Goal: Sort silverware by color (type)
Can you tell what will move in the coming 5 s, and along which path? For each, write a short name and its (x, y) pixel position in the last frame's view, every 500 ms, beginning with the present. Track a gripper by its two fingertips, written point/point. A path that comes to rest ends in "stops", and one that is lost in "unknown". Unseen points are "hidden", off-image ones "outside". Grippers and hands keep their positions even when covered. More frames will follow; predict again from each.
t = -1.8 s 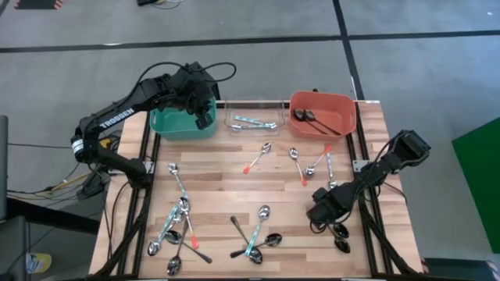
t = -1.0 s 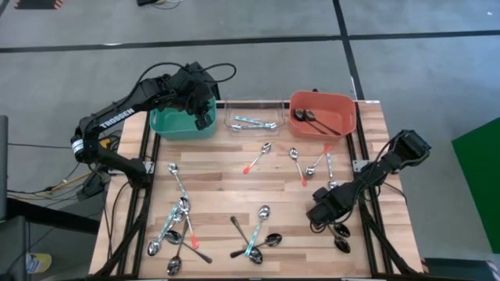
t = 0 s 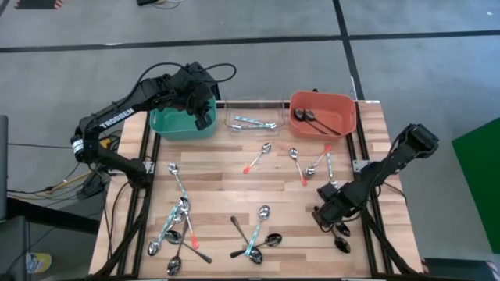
black spoon: (334, 215) (329, 199) (325, 172) (322, 137) (320, 104) (320, 109) (322, 114) (322, 116) (323, 119) stops
robot's left gripper: (210, 104)/(211, 108) (210, 104)/(211, 108) (210, 104)/(211, 108) (210, 104)/(211, 108) (211, 103)/(212, 107) (211, 102)/(213, 106) (208, 106)/(211, 109) (197, 121)/(200, 123) (196, 148)/(198, 151) (191, 161)/(195, 166) (185, 175)/(191, 180)
robot's right gripper: (332, 213)/(333, 213) (329, 200)/(329, 200) (319, 178)/(319, 178) (315, 140)/(315, 140) (318, 106)/(318, 105) (317, 111)/(318, 111) (318, 118)/(319, 117) (319, 117)/(320, 116) (320, 118)/(322, 115) (321, 106)/(325, 103) (319, 100)/(324, 97)

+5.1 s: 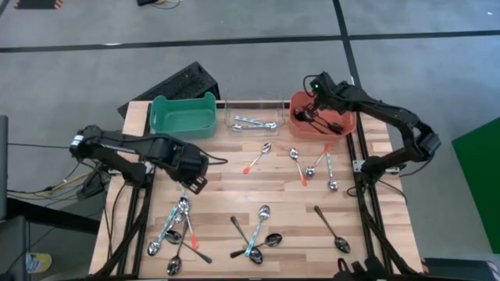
red-handled spoon: (188, 221) (188, 221) (188, 221) (188, 221) (188, 221) (188, 221) (188, 221) (188, 221) (190, 222) (193, 221) (196, 212)
robot's left gripper: (185, 178)/(191, 183) (189, 197)/(196, 198) (197, 227)/(205, 226) (197, 231)/(205, 230) (188, 228)/(195, 227) (193, 234)/(200, 232) (189, 231)/(196, 230) (190, 230)/(197, 228) (190, 228)/(196, 226) (197, 224)/(197, 224) (199, 218)/(199, 218)

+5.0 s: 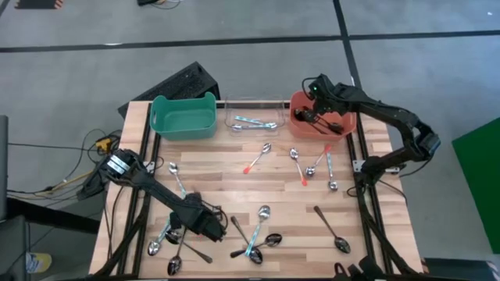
red-handled spoon: (196, 212) (203, 209) (213, 202) (201, 151) (189, 100) (177, 104) (179, 109) (185, 114) (190, 119) stops
robot's left gripper: (199, 218)/(199, 218) (205, 216)/(205, 216) (216, 204)/(216, 204) (210, 152)/(210, 152) (186, 113)/(186, 113) (172, 108)/(172, 108) (181, 114)/(181, 114) (183, 117)/(183, 117) (183, 120)/(186, 124) (188, 117)/(191, 121) (187, 119)/(191, 121)
robot's right gripper: (317, 105)/(321, 102) (317, 106)/(321, 102) (317, 106)/(321, 102) (317, 106)/(321, 102) (317, 106)/(321, 103) (306, 118)/(311, 115) (294, 134)/(298, 131) (289, 144)/(293, 140) (281, 156)/(283, 151) (270, 165)/(270, 159) (265, 191)/(262, 186)

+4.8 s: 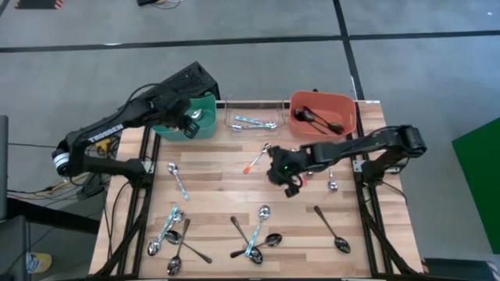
blue-handled spoon: (258, 229) (258, 229) (258, 229) (258, 229) (258, 229) (258, 229) (260, 229) (261, 226) (260, 216) (251, 179) (242, 142)
black spoon: (248, 241) (248, 241) (248, 241) (248, 241) (248, 241) (248, 241) (248, 241) (245, 237) (242, 234) stops
black spoon: (259, 245) (259, 245) (259, 245) (259, 245) (259, 245) (259, 245) (259, 244) (257, 241) (255, 239) stops
robot's right gripper: (268, 181)/(266, 175) (264, 206)/(260, 201) (263, 223)/(258, 219) (259, 226)/(255, 222) (261, 227)/(256, 224) (261, 224)/(257, 220) (265, 223)/(261, 219) (267, 218)/(266, 216) (266, 216)/(265, 216) (255, 201)/(255, 200) (246, 146)/(246, 145)

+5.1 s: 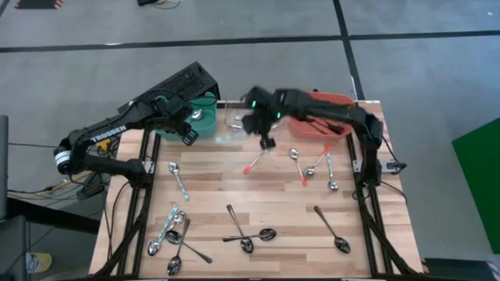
blue-handled spoon: (241, 135) (247, 130) (253, 124) (256, 123) (254, 127) stops
robot's left gripper: (185, 125)/(188, 128) (185, 124)/(189, 128) (186, 123)/(190, 127) (186, 123)/(190, 126) (186, 123)/(190, 126) (183, 137)/(186, 141) (182, 163)/(185, 167) (171, 181)/(173, 185) (163, 199)/(167, 202) (164, 219)/(169, 221) (177, 249)/(182, 250)
robot's right gripper: (248, 133)/(248, 133) (258, 101)/(258, 100) (257, 114)/(257, 113) (260, 119)/(260, 118) (259, 121)/(259, 118) (257, 103)/(257, 100) (267, 87)/(269, 84) (278, 101)/(280, 98) (279, 116)/(281, 112) stops

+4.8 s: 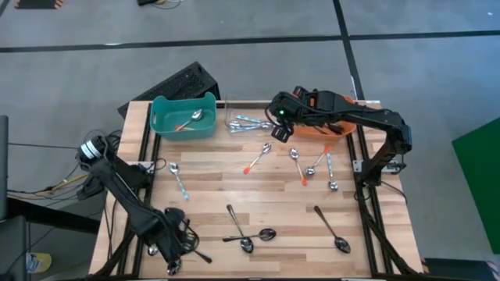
black spoon: (179, 250) (179, 250) (179, 250) (184, 253) (185, 251) (185, 251) (185, 250) (184, 249) (187, 225) (193, 196) (204, 169)
robot's left gripper: (176, 240)/(181, 242) (174, 252)/(179, 253) (177, 249)/(183, 250) (180, 252)/(185, 253) (183, 253)/(188, 254) (184, 252)/(190, 253) (182, 250)/(185, 251) (185, 251)/(185, 251) (185, 240)/(185, 240) (196, 194)/(196, 194) (206, 170)/(206, 170)
robot's right gripper: (279, 116)/(281, 112) (279, 116)/(281, 112) (279, 116)/(281, 112) (279, 116)/(281, 113) (279, 116)/(281, 113) (279, 116)/(281, 113) (279, 116)/(281, 113) (279, 116)/(281, 112) (275, 125)/(277, 121) (257, 148)/(258, 145) (245, 148)/(246, 144)

